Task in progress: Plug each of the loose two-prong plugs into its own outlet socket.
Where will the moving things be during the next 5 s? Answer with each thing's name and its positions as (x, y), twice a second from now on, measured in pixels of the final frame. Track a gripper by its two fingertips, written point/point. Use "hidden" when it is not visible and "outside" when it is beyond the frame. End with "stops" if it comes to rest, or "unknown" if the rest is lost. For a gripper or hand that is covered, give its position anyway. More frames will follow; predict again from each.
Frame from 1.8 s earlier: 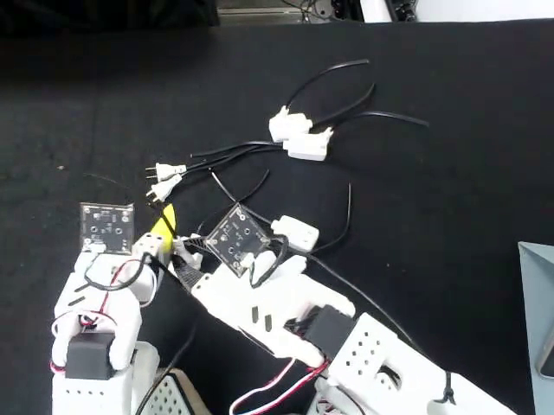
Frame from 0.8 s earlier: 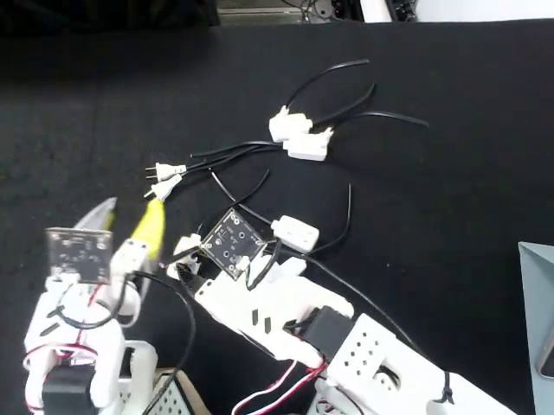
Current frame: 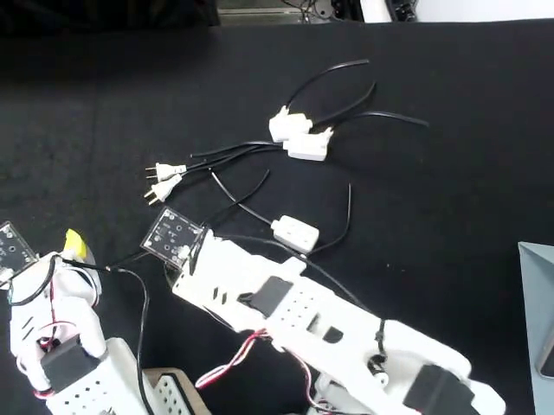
white two-prong plug with black cord: (183, 252) (182, 254) (190, 254) (193, 253) (200, 233) (226, 174) (262, 122) (276, 114) (274, 125) (271, 136) (271, 138)
white outlet socket with black cord: (184, 255) (184, 255) hidden hidden hidden hidden (262, 119) (279, 110) (278, 114) stops
white socket with inserted plug: (289, 125) (289, 125) (289, 125) (289, 125) (289, 125) (289, 125) hidden hidden hidden (278, 99) (278, 99)
right gripper: (171, 263)/(182, 246) (171, 264)/(181, 246) (180, 263)/(190, 246) (183, 262)/(193, 244) (190, 241)/(202, 224) (215, 179)/(230, 166) (250, 124)/(269, 115) (265, 116)/(286, 111) (265, 127)/(288, 123) (264, 138)/(290, 136) (252, 165)/(278, 158)

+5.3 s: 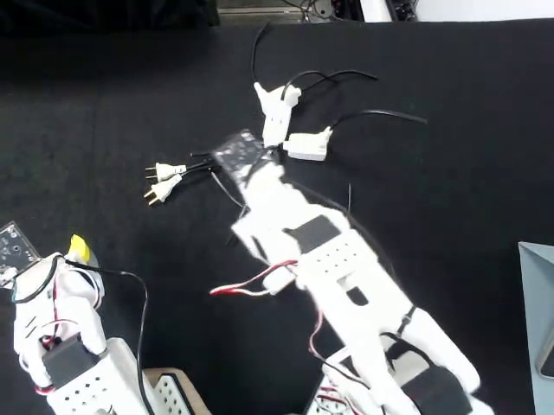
white two-prong plug with black cord: (164, 188) (164, 188) (164, 188) (164, 190) (191, 204) (241, 234) (258, 250) hidden hidden hidden hidden
left gripper: (74, 235)/(68, 240) (74, 235)/(68, 240) (74, 235)/(68, 240) (74, 235)/(68, 240) (74, 235)/(68, 240) (74, 235)/(68, 240) (74, 235)/(68, 240) (74, 235)/(68, 240) (74, 235)/(68, 240) (75, 227)/(66, 233) (120, 221)/(101, 222)
right gripper: (242, 183)/(268, 173) (180, 182)/(204, 166) (167, 193)/(181, 173) (162, 200)/(174, 182) (185, 210)/(200, 199) (233, 231)/(248, 225) (246, 247)/(261, 240) (243, 248)/(257, 241) (245, 249)/(260, 241) (238, 229)/(253, 220) (230, 224)/(245, 212)

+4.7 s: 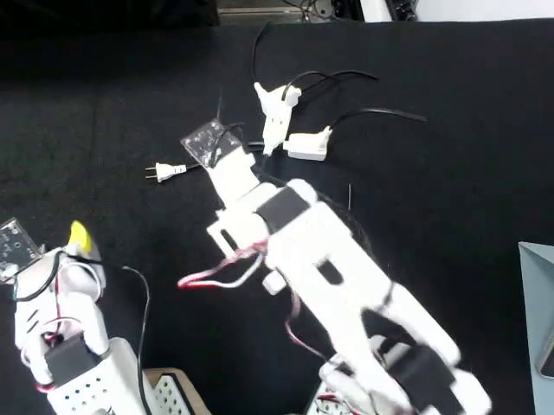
white two-prong plug with black cord: hidden hidden (238, 233) (308, 202) (358, 183) (380, 183) (389, 183) (388, 185) (366, 195) (318, 211) (260, 230)
white outlet socket with black cord: (285, 274) hidden hidden hidden (285, 274) (285, 274) hidden hidden (209, 265) (202, 263) (197, 261)
white outlet socket with black cord: hidden hidden (295, 233) (295, 233) (295, 233) (295, 233) (291, 224) (288, 219) stops
left gripper: (75, 221)/(66, 228) (150, 220)/(125, 218) (224, 220)/(183, 208) (229, 236)/(189, 216) (245, 254)/(210, 230) (278, 274)/(254, 253) (281, 274)/(265, 258) (247, 280)/(231, 264) (220, 278)/(203, 261) (194, 256)/(173, 244) (166, 237)/(144, 232)
right gripper: (232, 217)/(247, 207) (229, 228)/(244, 216) (227, 239)/(241, 225) (295, 204)/(315, 196) (345, 182)/(368, 179) (368, 182)/(392, 182) (377, 182)/(401, 183) (377, 184)/(400, 185) (354, 195)/(376, 193) (306, 214)/(328, 206) (245, 237)/(266, 225)

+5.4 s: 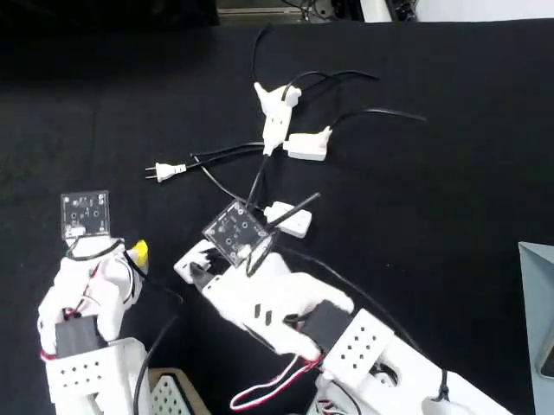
white two-prong plug with black cord: (210, 257) (201, 260) (190, 258) (188, 253) hidden hidden hidden hidden (232, 143) hidden hidden
white outlet socket with black cord: (197, 261) (197, 261) (195, 261) (195, 261) (197, 260) (198, 260) hidden hidden (243, 156) hidden (235, 154)
right gripper: (192, 265)/(210, 252) (190, 272)/(204, 253) (180, 268)/(193, 249) (177, 260)/(192, 244) (185, 257)/(200, 244) (189, 261)/(203, 247) (205, 223)/(221, 211) (221, 179)/(237, 169) (219, 152)/(239, 143) (195, 163)/(217, 151) (176, 175)/(193, 156)

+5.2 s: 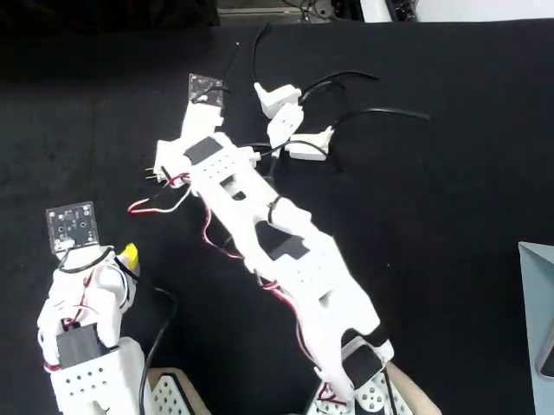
left gripper: (132, 243)/(125, 246) (108, 246)/(101, 250) (88, 248)/(81, 253) (88, 248)/(81, 253) (91, 244)/(80, 250) (107, 225)/(76, 233) (122, 205)/(71, 216) (155, 200)/(105, 195) (177, 194)/(132, 178) (185, 188)/(149, 171) (187, 189)/(165, 175)
right gripper: (168, 179)/(183, 158) (166, 178)/(181, 159) (165, 176)/(179, 159) (167, 178)/(179, 160) (175, 176)/(187, 160) (191, 163)/(207, 150) (208, 150)/(227, 141) (261, 157)/(278, 143) (293, 162)/(308, 144) stops

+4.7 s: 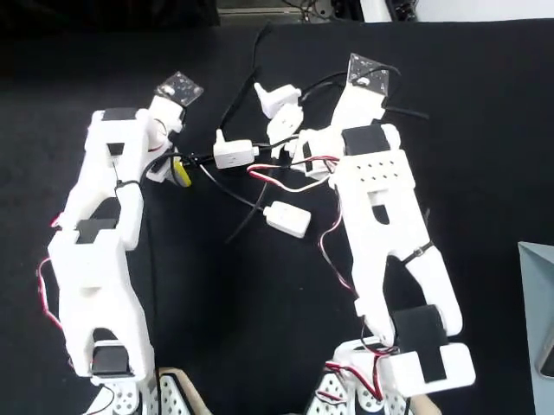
white two-prong plug with black cord: (221, 144) (222, 151) (229, 179) (228, 177) hidden hidden hidden hidden hidden hidden (216, 176)
white outlet socket with black cord: (235, 154) (239, 160) (249, 185) (250, 185) (250, 185) (250, 185) (250, 185) (247, 184) (239, 181) hidden hidden
white two-prong plug with black cord: (164, 167) (174, 188) (190, 230) (190, 230) (190, 230) (190, 230) (190, 230) (191, 229) (193, 228) hidden hidden
left gripper: (189, 185)/(156, 168) (185, 192)/(171, 180) (206, 233)/(189, 218) (199, 207)/(159, 202) (142, 229)/(114, 229) (108, 244)/(89, 247) (106, 248)/(90, 251) (102, 249)/(88, 252) (102, 249)/(88, 252) (103, 246)/(89, 250) (106, 240)/(91, 245)
right gripper: (293, 162)/(309, 144) (293, 162)/(309, 144) (301, 158)/(316, 141) (293, 162)/(308, 144) (241, 201)/(259, 185) (197, 229)/(216, 213) (180, 236)/(197, 220) (183, 235)/(199, 223) (185, 231)/(202, 224) (198, 214)/(215, 206) (216, 201)/(234, 191)

